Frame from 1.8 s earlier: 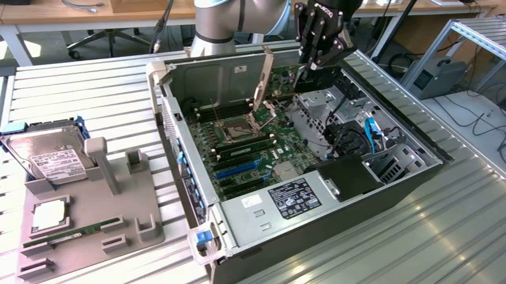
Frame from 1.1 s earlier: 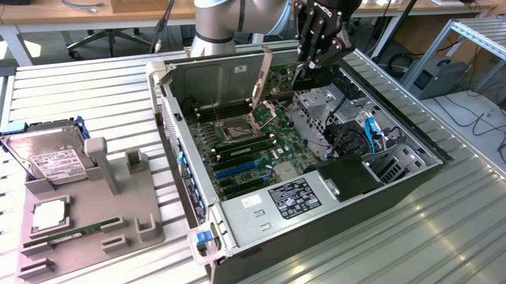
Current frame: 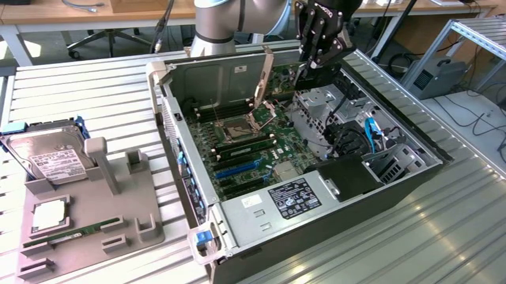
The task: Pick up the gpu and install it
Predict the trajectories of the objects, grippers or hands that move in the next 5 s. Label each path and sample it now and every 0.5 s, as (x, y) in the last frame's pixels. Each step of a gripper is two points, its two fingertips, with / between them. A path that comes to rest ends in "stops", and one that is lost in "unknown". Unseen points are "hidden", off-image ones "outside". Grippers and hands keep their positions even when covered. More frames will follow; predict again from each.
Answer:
graphics card: (297, 77) (297, 78) (296, 79) (295, 80) (294, 80) (294, 80) (293, 81) (292, 82) stops
gripper: (302, 69)/(307, 75) (302, 69)/(307, 75) (301, 70)/(306, 76) (300, 71)/(305, 77) (299, 72)/(304, 78) (298, 72)/(303, 78) (298, 72)/(302, 79) (296, 73)/(301, 80) stops

